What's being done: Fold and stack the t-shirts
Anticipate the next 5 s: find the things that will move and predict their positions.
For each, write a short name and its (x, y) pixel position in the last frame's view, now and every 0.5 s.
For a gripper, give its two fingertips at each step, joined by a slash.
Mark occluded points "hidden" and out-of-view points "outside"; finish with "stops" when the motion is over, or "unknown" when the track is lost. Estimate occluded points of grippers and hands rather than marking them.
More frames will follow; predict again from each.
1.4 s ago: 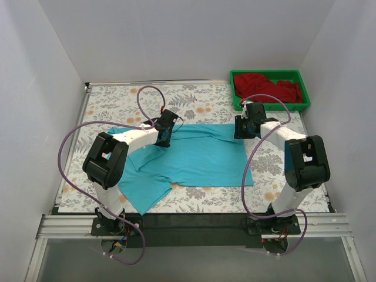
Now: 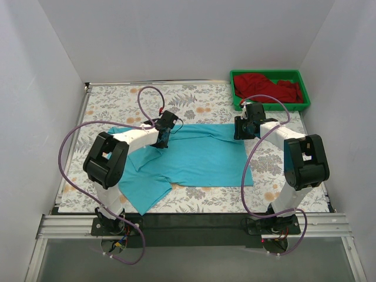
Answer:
robot's left gripper: (156, 146)/(158, 146) (152, 146)/(154, 147) (153, 143)/(155, 143) (153, 144)/(155, 144) (153, 144)/(155, 144) (152, 144)/(154, 145) (151, 145)/(153, 145) (149, 147)/(157, 149) (134, 134)/(148, 130) (125, 150)/(137, 143) (122, 149)/(135, 140)
robot's right gripper: (235, 137)/(241, 137) (236, 137)/(242, 137) (228, 143)/(234, 140) (231, 143)/(236, 140) (231, 143)/(236, 139) (231, 140)/(232, 139) (233, 135)/(234, 135) (233, 144)/(239, 139) (240, 136)/(246, 135) (241, 141)/(244, 141) (247, 139)/(250, 139)

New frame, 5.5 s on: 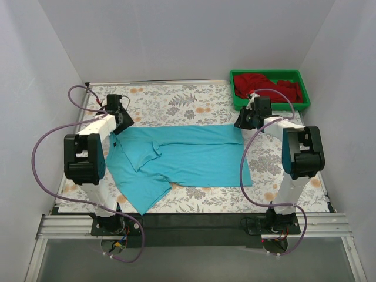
turquoise t-shirt: (175, 160) (177, 155) (178, 154) (178, 154) (178, 154) (178, 154) (178, 154) (178, 153) (178, 148) (177, 143) (177, 143)
robot's left gripper: (121, 131)/(129, 125) (118, 130)/(126, 122) (117, 124)/(129, 113) (115, 169)/(124, 157) (119, 176)/(126, 168) (124, 173)/(125, 171) (124, 174)/(125, 172) (121, 167)/(123, 165) (119, 155)/(120, 153) stops
robot's right gripper: (235, 125)/(238, 125) (240, 122)/(244, 123) (244, 119)/(253, 122) (241, 154)/(252, 156) (245, 167)/(255, 169) (246, 174)/(256, 177) (250, 176)/(255, 177) (255, 168)/(256, 168) (254, 150)/(254, 150) (251, 145)/(252, 145) (250, 145)/(250, 145)

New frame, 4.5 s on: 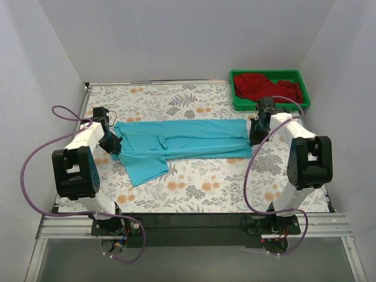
robot's left gripper: (118, 154)/(120, 153) (118, 153)/(120, 152) (117, 155)/(122, 148) (120, 168)/(131, 155) (133, 186)/(143, 175) (139, 182)/(141, 180) (138, 172)/(140, 170) (139, 139)/(141, 137) (145, 126)/(146, 125) (145, 127)/(150, 123) (136, 134)/(147, 125)
robot's right gripper: (251, 145)/(252, 145) (250, 145)/(250, 145) (245, 142)/(252, 143) (208, 146)/(217, 143) (172, 168)/(180, 164) (164, 171)/(169, 168) (165, 169)/(165, 169) (163, 141)/(163, 141) (169, 135)/(169, 135) (174, 135)/(179, 134) (196, 138)/(203, 134)

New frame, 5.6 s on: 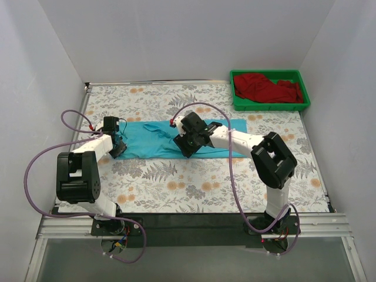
robot's left gripper: (118, 155)/(122, 151) (113, 155)/(117, 152) (112, 156)/(117, 151) (110, 156)/(118, 149) (110, 156)/(118, 150) (110, 156)/(118, 150) (111, 157)/(118, 151) (110, 158)/(118, 151) (111, 157)/(117, 152) (107, 152)/(113, 148) (103, 148)/(113, 139)
robot's right gripper: (184, 155)/(191, 148) (187, 148)/(193, 140) (199, 130)/(206, 124) (195, 140)/(201, 135) (174, 144)/(178, 140) (170, 145)/(171, 145) (171, 142)/(171, 142) (186, 140)/(191, 136) (231, 154)/(236, 154) (243, 153)/(247, 154) (242, 153)/(247, 154)

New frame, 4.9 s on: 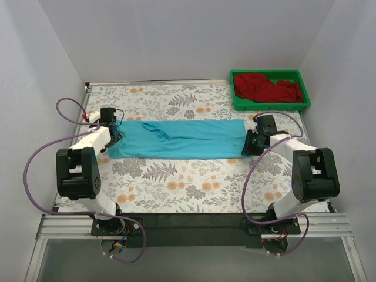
robot's left gripper: (103, 149)/(113, 142) (106, 161)/(113, 152) (108, 158)/(112, 153) (103, 155)/(104, 153) (98, 153)/(100, 151) (94, 166)/(104, 154) (92, 155)/(104, 141) (112, 157)/(124, 147) (113, 153)/(126, 142) (130, 143)/(137, 138) (138, 132)/(146, 128)
robot's right gripper: (243, 153)/(247, 154) (242, 153)/(246, 154) (242, 153)/(246, 154) (243, 153)/(248, 154) (247, 155)/(251, 156) (245, 156)/(251, 157) (223, 156)/(230, 154) (220, 162)/(227, 159) (222, 163)/(229, 160) (223, 160)/(230, 157) (223, 159)/(230, 157)

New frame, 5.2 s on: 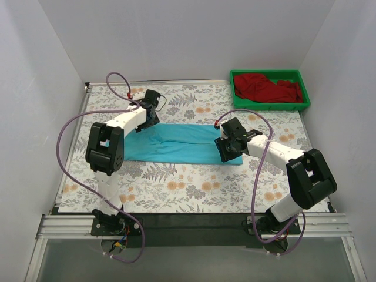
robot's left gripper: (139, 130)/(150, 125) (133, 149)/(144, 142) (134, 140)/(146, 134) (140, 115)/(156, 114) (140, 114)/(159, 114) (160, 121)/(179, 125) (186, 185)/(198, 197) (182, 189)/(191, 200) (186, 194)/(189, 197) (187, 196)/(189, 198) (192, 203)/(194, 204)
robot's right gripper: (222, 160)/(229, 157) (223, 164)/(229, 161) (221, 167)/(227, 164) (185, 192)/(189, 188) (180, 191)/(184, 186) (216, 164)/(223, 161) (220, 165)/(226, 164) (220, 165)/(226, 164) (219, 168)/(226, 167) (219, 171)/(223, 171) (226, 176)/(227, 176)

